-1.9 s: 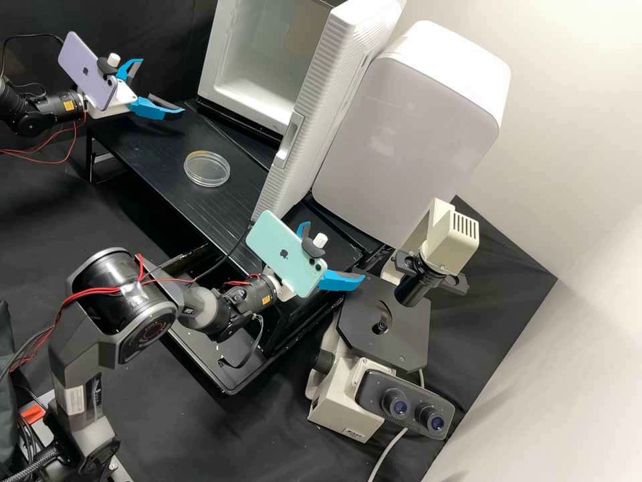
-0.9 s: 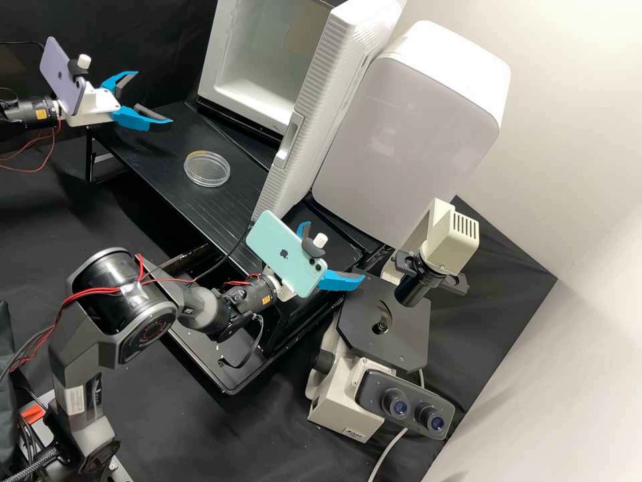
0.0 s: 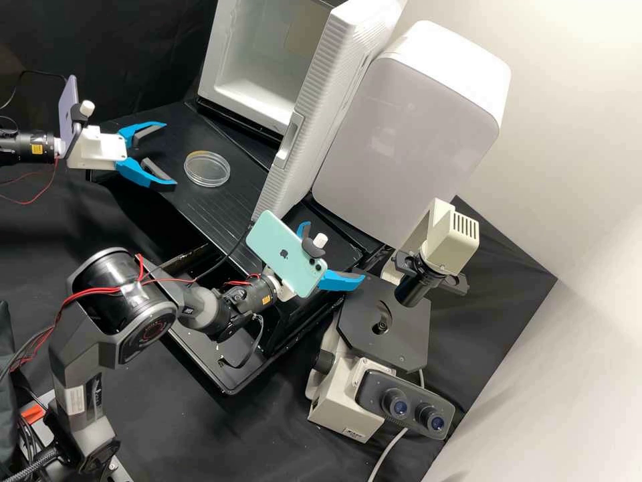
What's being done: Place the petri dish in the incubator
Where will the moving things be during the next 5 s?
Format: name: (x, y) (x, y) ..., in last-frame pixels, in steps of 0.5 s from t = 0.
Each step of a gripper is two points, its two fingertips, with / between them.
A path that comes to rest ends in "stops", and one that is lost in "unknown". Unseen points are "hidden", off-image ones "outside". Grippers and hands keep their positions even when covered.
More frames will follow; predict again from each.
left gripper: (177, 183)/(167, 123) (184, 195)/(173, 141) (196, 193)/(183, 141) (208, 190)/(193, 138) (214, 189)/(197, 138) (220, 188)/(202, 138) stops

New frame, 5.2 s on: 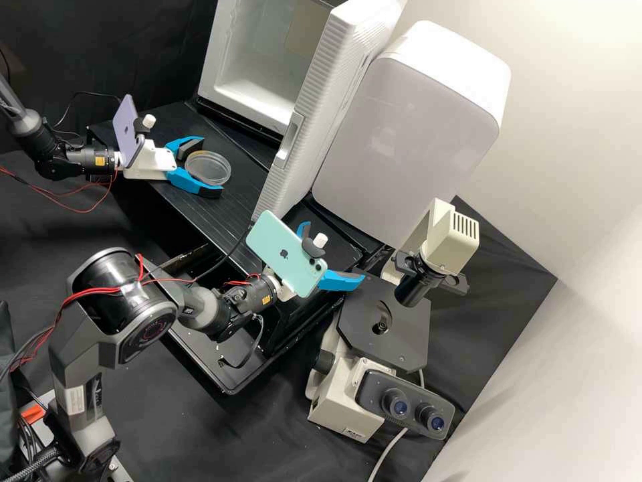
clear petri dish: (208, 169) (208, 169) (208, 169) (208, 169) (201, 154) (202, 136) (215, 125) (238, 110) (250, 105) (256, 104) (262, 102)
left gripper: (223, 188)/(206, 139) (224, 187)/(208, 143) (224, 186)/(210, 144) (224, 185)/(211, 146) (217, 171)/(203, 131) (219, 152)/(203, 111) (233, 140)/(215, 101) (257, 123)/(234, 88) (271, 116)/(244, 84) (277, 114)/(248, 83) (285, 112)/(255, 82)

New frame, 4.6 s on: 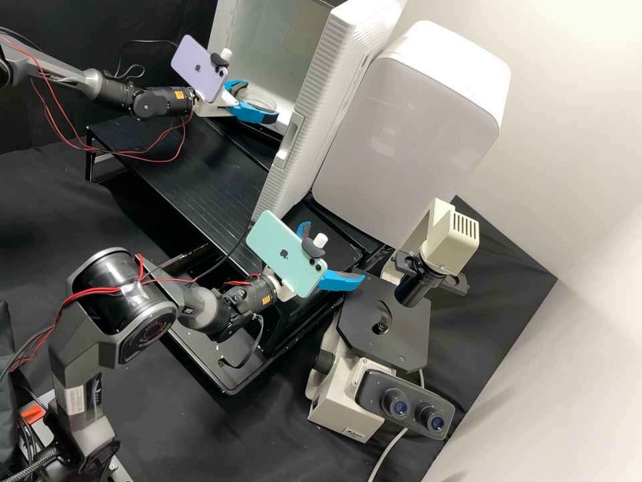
clear petri dish: (257, 103) (264, 102) (271, 101) (276, 101) stops
left gripper: (278, 113)/(249, 82) (286, 112)/(256, 82) (295, 111)/(264, 81) (300, 111)/(269, 81) (300, 112)/(270, 82) (299, 113)/(269, 83) (299, 113)/(268, 83) (299, 112)/(267, 81) (299, 115)/(265, 79) stops

